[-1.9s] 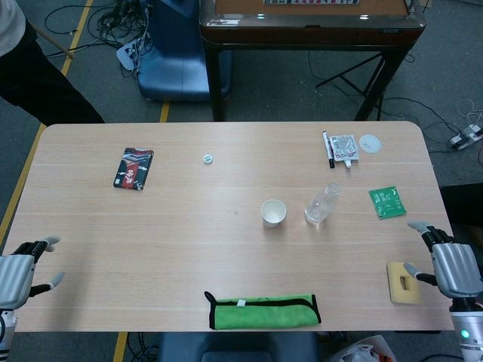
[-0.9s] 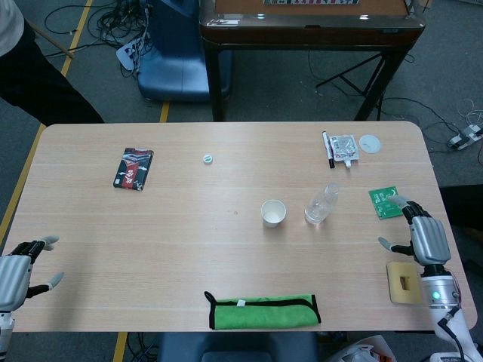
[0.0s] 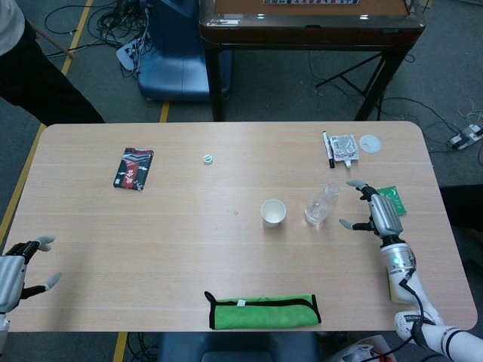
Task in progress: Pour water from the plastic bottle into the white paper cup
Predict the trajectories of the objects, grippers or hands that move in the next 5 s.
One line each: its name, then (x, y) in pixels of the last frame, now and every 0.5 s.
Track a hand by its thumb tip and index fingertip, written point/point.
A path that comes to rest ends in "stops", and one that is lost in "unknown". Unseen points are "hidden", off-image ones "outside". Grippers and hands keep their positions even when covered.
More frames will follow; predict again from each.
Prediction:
left robot hand: (60, 273)/(55, 238) (57, 272)/(50, 238) (55, 272)/(48, 238) (52, 273)/(45, 238) (50, 273)/(43, 238) (49, 273)/(41, 238) (48, 273)/(39, 238) (46, 271)/(37, 237) (43, 270)/(34, 236) (43, 269)/(33, 235) (41, 269)/(30, 235)
right robot hand: (340, 219)/(346, 183) (328, 219)/(334, 183) (319, 219)/(324, 183) (313, 219)/(317, 184) (310, 220)/(313, 186) (308, 221)/(312, 192) (308, 220)/(312, 195) (312, 216)/(317, 194) (324, 215)/(322, 192) (328, 214)/(322, 191) (324, 212)/(316, 189)

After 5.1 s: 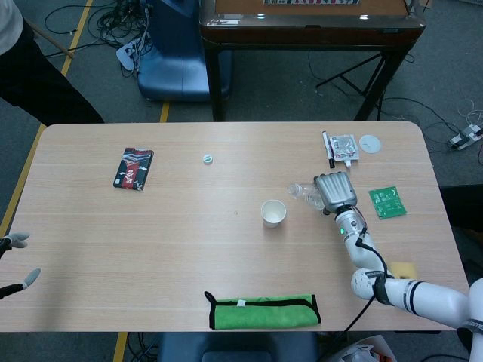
clear plastic bottle: (315, 195) (315, 196) (318, 195) (318, 195) (323, 196) (325, 196) (326, 197) (327, 197) (328, 196) (325, 196) (323, 196)
robot's right hand: (323, 201) (327, 200) (331, 199) (330, 196) (333, 195) stops

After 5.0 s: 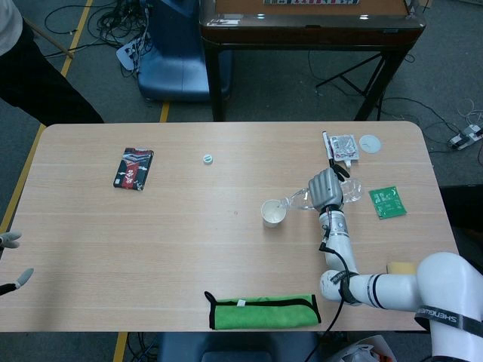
clear plastic bottle: (323, 196) (322, 199) (321, 202) (321, 200) (317, 202) (310, 206) (307, 209) stops
left robot hand: (33, 268)/(21, 235) (33, 268)/(21, 235) (34, 269)/(22, 235) (36, 270)/(25, 235) (37, 270)/(26, 236) (38, 271)/(28, 237) (40, 271)/(30, 238) (40, 271)/(30, 238) (41, 271)/(32, 238) (48, 273)/(41, 239) (57, 275)/(53, 241)
right robot hand: (325, 207)/(314, 190) (324, 211)/(313, 193) (324, 214)/(315, 194) (325, 215)/(316, 193) (315, 217)/(312, 193) (304, 219)/(306, 196) (302, 223)/(305, 195) (307, 227)/(307, 184) (320, 228)/(318, 183) (365, 243)/(360, 194) (414, 268)/(417, 218)

